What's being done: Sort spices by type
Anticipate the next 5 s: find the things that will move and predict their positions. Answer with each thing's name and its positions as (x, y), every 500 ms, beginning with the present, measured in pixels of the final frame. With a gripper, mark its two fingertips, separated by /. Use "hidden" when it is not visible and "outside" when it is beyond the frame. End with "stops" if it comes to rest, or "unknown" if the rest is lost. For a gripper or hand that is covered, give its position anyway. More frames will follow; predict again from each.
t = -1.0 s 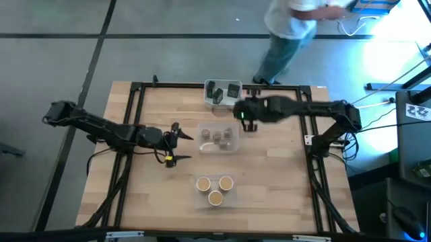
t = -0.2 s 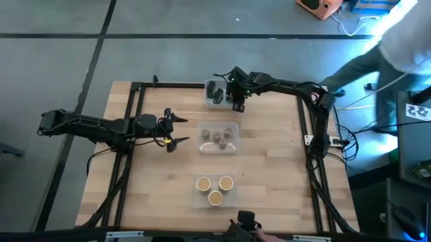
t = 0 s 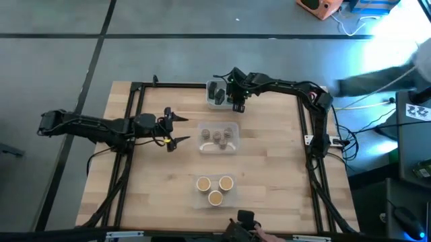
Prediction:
robot's left gripper: (189, 121)/(190, 136) (189, 121)/(190, 137) (187, 118)/(190, 133) (187, 116)/(190, 131) (187, 117)/(191, 131) (188, 122)/(189, 130) (184, 130)/(185, 132) (184, 132)/(184, 133) (177, 131)/(177, 131) (171, 127)/(171, 127) (171, 127)/(171, 127)
robot's right gripper: (235, 100)/(236, 95) (235, 101)/(237, 92) (237, 103)/(239, 92) (247, 113)/(250, 102) (260, 123)/(263, 113) (259, 130)/(261, 119) (261, 128)/(262, 125) (267, 125)/(268, 124) stops

